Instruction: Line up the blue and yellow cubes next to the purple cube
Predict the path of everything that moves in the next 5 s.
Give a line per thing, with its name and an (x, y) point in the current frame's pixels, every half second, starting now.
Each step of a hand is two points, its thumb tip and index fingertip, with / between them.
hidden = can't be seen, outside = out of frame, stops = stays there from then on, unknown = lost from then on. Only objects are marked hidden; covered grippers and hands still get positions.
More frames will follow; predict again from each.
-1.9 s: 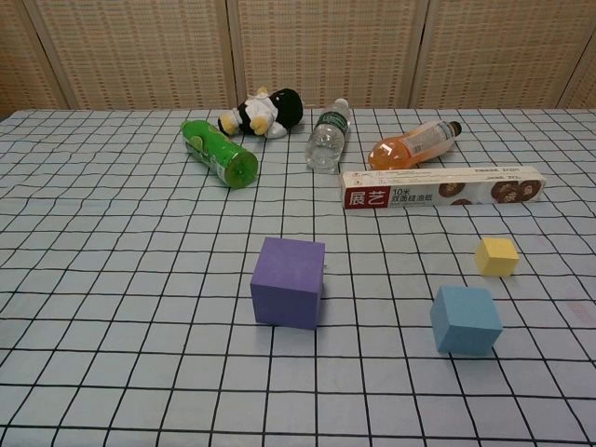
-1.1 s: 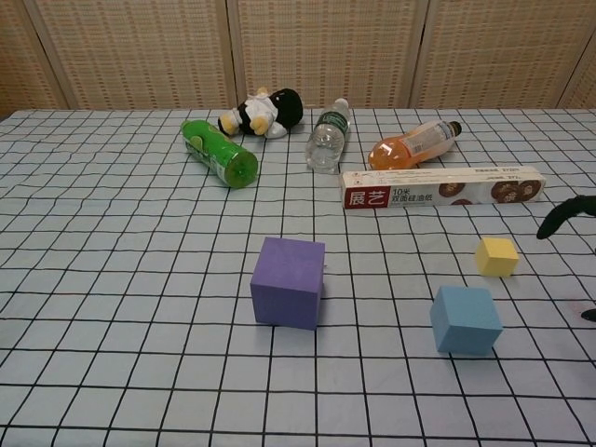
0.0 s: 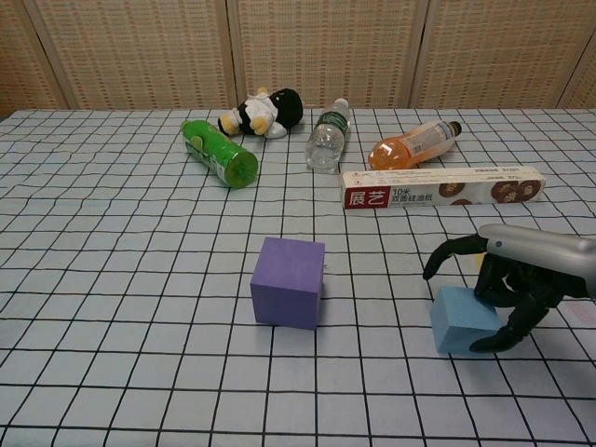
blue cube: (466, 320) (467, 322) (445, 304) (413, 297) (391, 292) (380, 291) (367, 289) (357, 288) stops
silver and black robot hand: (470, 347)/(426, 277) (466, 345)/(439, 294) (443, 324)/(423, 276) (410, 317)/(394, 269) (386, 311)/(373, 264) (374, 310)/(362, 264) (360, 308)/(350, 263) (350, 307)/(341, 261) (347, 308)/(336, 259) (355, 308)/(333, 236) (361, 304)/(333, 223)

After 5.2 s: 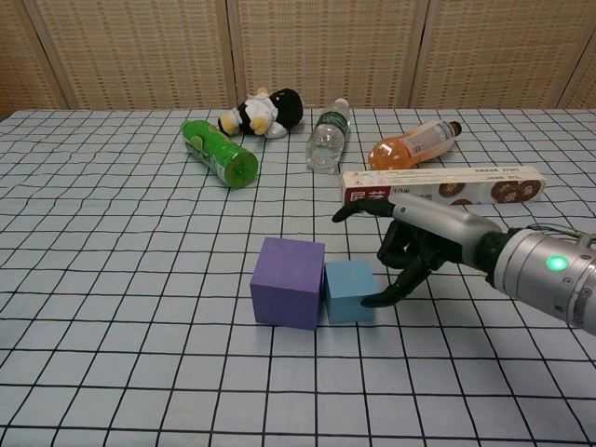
blue cube: (351, 291) (355, 284) (354, 286) (351, 290) (344, 295) (336, 296) stops
silver and black robot hand: (362, 302)/(333, 221) (395, 260)/(370, 240) (399, 255)/(376, 261) (398, 262)/(377, 282) (389, 276)/(371, 299) (387, 277)/(368, 296) (424, 268)/(405, 250) (489, 263)/(461, 206) (506, 277)/(484, 233) (508, 277)/(491, 237) (506, 268)/(497, 239)

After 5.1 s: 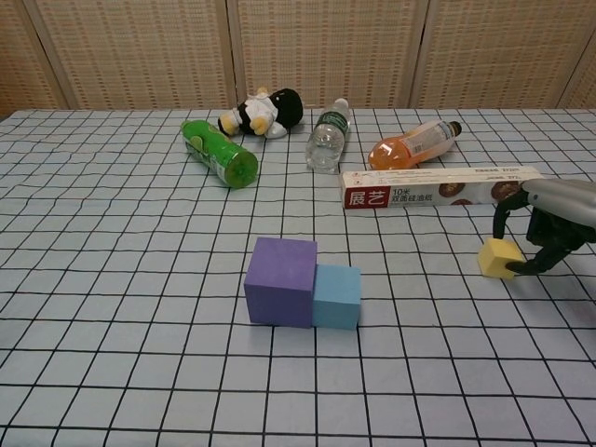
yellow cube: (500, 258) (471, 256) (418, 272) (392, 291) (385, 297) (383, 299) stops
silver and black robot hand: (506, 266)/(497, 239) (478, 263)/(469, 237) (425, 278)/(415, 251) (399, 297)/(388, 271) (393, 303)/(382, 276) (394, 307)/(379, 273) (407, 311)/(382, 266) (431, 292)/(413, 285) (437, 287)/(423, 303) (430, 295)/(415, 313) (426, 297)/(411, 315)

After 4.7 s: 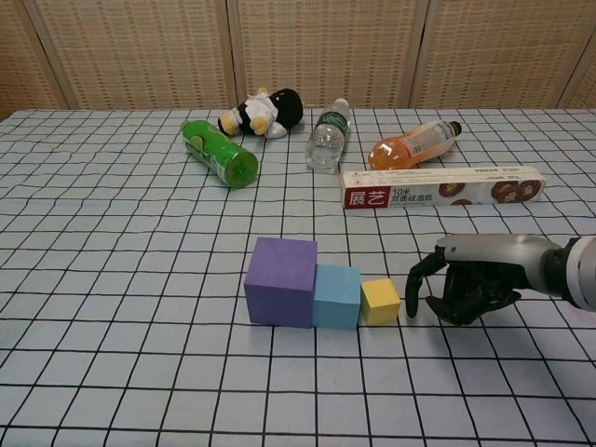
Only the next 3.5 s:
yellow cube: (380, 302) (380, 302) (379, 302) (377, 302) (374, 302) (370, 299) stops
silver and black robot hand: (426, 298)/(412, 317) (425, 296)/(410, 314) (422, 296)/(406, 314) (415, 298)/(399, 316) (410, 296)/(394, 315) (409, 294)/(394, 313) (454, 274)/(435, 276) (514, 246)/(490, 223)

